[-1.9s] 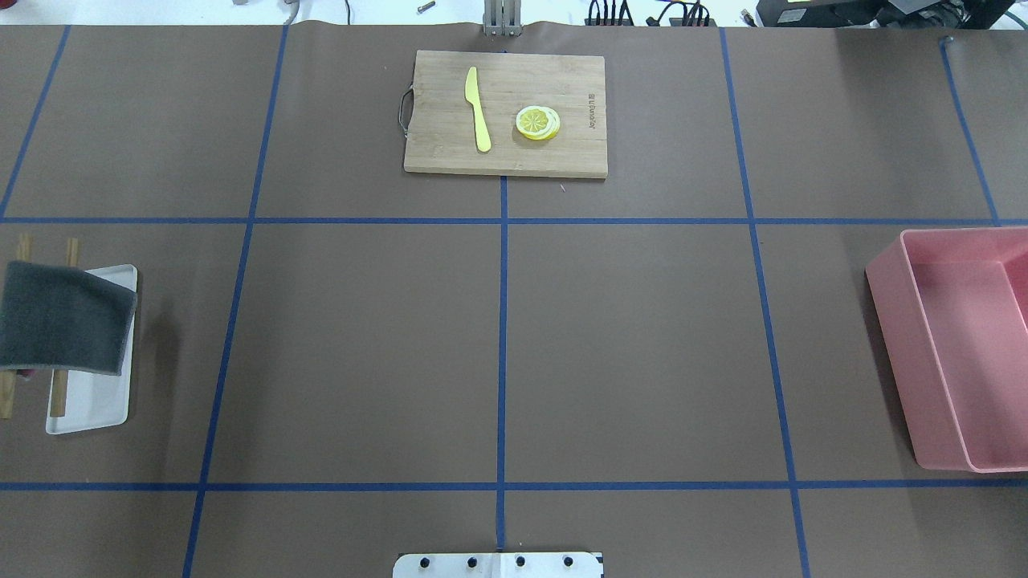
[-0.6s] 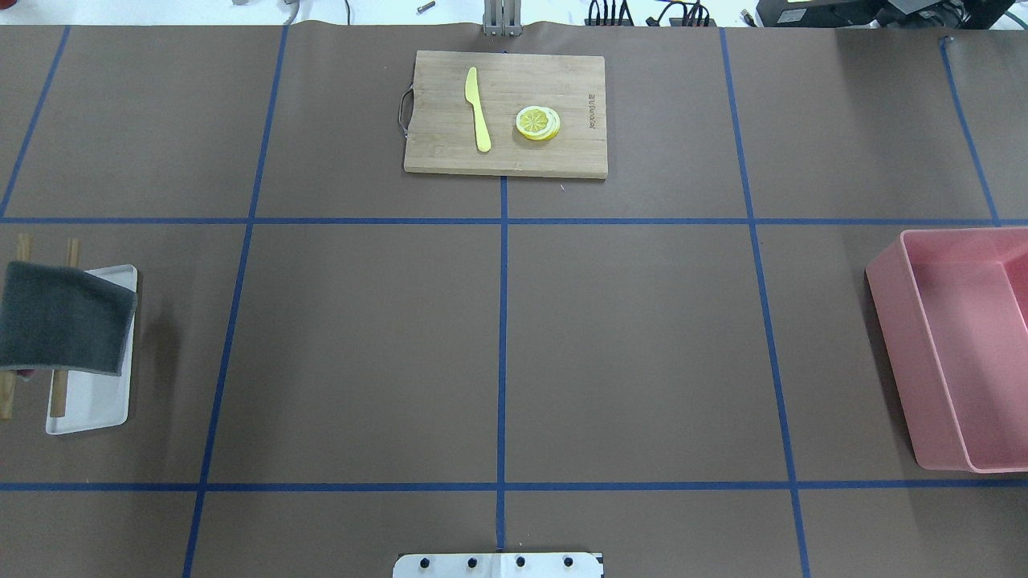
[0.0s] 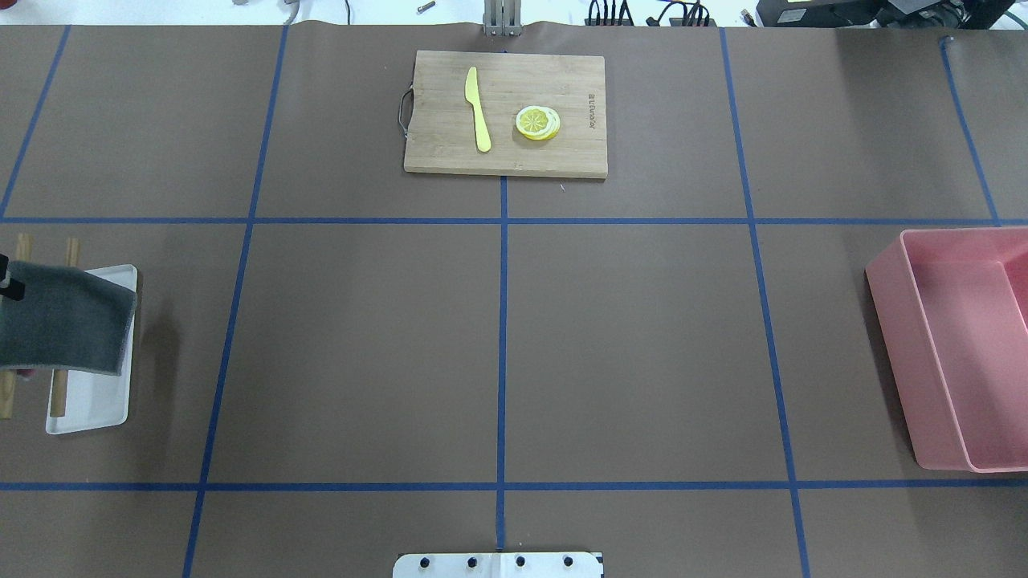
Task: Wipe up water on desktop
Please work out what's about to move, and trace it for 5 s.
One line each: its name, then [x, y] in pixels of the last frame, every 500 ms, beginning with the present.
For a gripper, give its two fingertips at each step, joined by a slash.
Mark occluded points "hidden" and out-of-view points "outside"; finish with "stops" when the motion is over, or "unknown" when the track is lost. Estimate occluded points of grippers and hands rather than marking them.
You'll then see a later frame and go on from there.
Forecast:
grey and pink cloth: [63, 318] [63, 318] [63, 318] [63, 318] [63, 319] [64, 319] [65, 322] [66, 323] [61, 326] [82, 304] [168, 239]
robot's left gripper: outside/[18, 293] outside/[37, 303] outside/[36, 305] outside/[36, 314] [4, 330]/[38, 320] [11, 330]/[30, 324] [14, 330]/[28, 326] [10, 331]/[29, 325] [12, 334]/[16, 332] [1, 305]/[5, 304] [53, 223]/[55, 222]
robot's right gripper: outside outside outside outside outside outside outside outside outside outside [1000, 212]/outside

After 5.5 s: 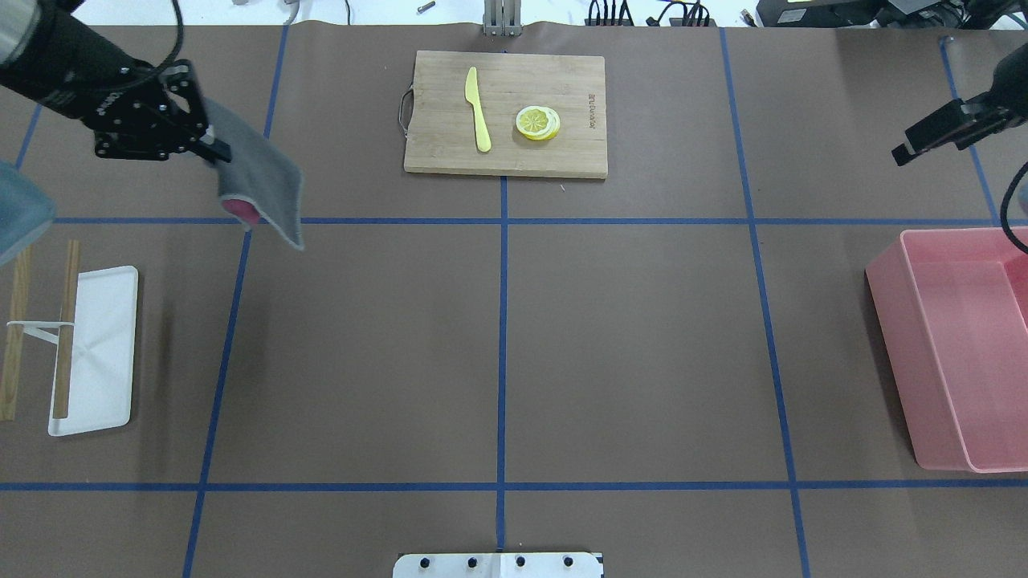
grey and pink cloth: [254, 175] [336, 185] [378, 189] [396, 177] [430, 160] [465, 168] [488, 192] [503, 213] [505, 223] [505, 229] [552, 250]
robot's left gripper: [222, 159]/[224, 157] [324, 155]/[326, 154] [363, 173]/[365, 171] [384, 151]/[386, 149] [422, 126]/[424, 123] [456, 136]/[458, 133] [485, 165]/[486, 162] [498, 183]/[500, 180] [507, 195]/[509, 192] [506, 198]/[509, 193] [480, 199]/[504, 159]
robot's right gripper: [896, 161]/[951, 146] [776, 149]/[833, 132] [730, 152]/[787, 136] [673, 176]/[730, 154] [616, 204]/[670, 172] [535, 258]/[591, 217] [499, 277]/[556, 233] [496, 270]/[554, 228] [494, 270]/[551, 236] [513, 255]/[519, 251] [528, 255]/[530, 254]

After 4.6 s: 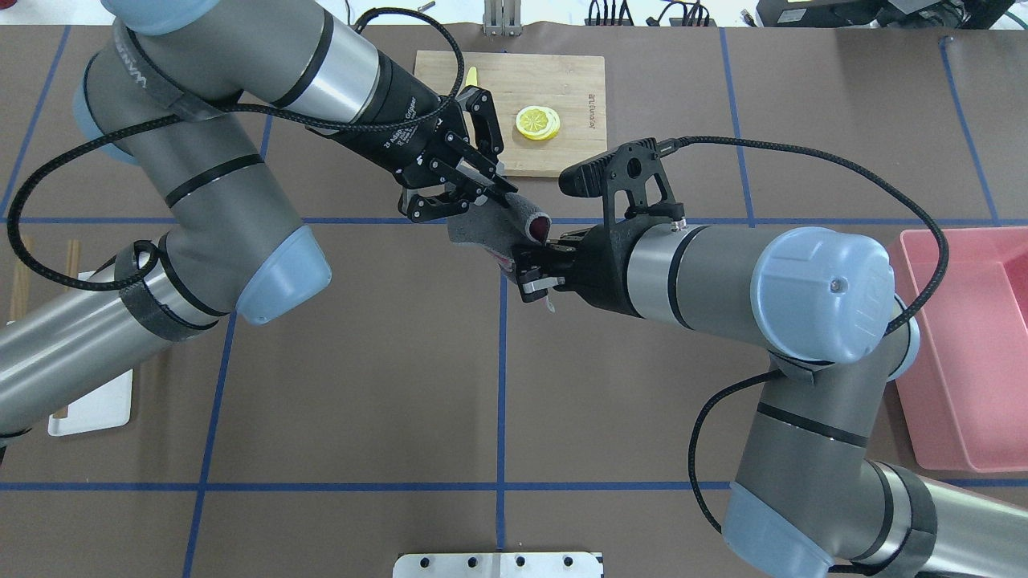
grey and pink cloth: [504, 230] [569, 257] [633, 285] [717, 348] [776, 390] [697, 407] [619, 423] [632, 424] [758, 396] [721, 400] [585, 421]
robot's left gripper: [505, 198]/[509, 193] [455, 186]/[488, 131] [335, 130]/[373, 60] [189, 97]/[230, 41] [46, 111]/[102, 84] [2, 112]/[61, 91] outside/[51, 99] outside/[37, 108] stops
robot's right gripper: [515, 253]/[518, 252] [539, 257]/[541, 256] [628, 282]/[630, 281] [720, 343]/[722, 342] [774, 391]/[777, 391] [723, 390]/[725, 390] [584, 414]/[586, 414] [636, 404]/[638, 404] [813, 389]/[816, 389] [755, 392]/[758, 392] [549, 404]/[551, 404]

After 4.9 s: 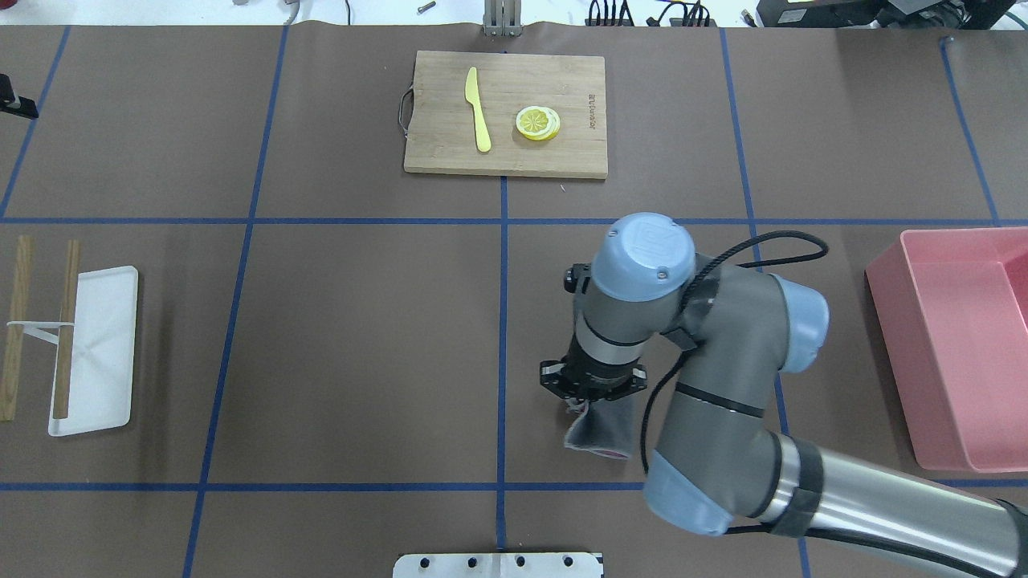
grey and pink cloth: [601, 421] [534, 418] [651, 402] [774, 392] [874, 349] [934, 350] [995, 351] [1004, 366] [994, 377] stops
robot's left gripper: outside/[33, 110] outside/[31, 112] outside/[16, 117] outside/[10, 120] outside/[8, 118] outside/[8, 116] outside/[9, 114] outside/[6, 118] outside outside outside
robot's right gripper: [579, 404]/[581, 404] [513, 405]/[516, 406] [670, 402]/[672, 402] [787, 398]/[789, 398] [908, 345]/[911, 345] outside outside outside outside outside outside

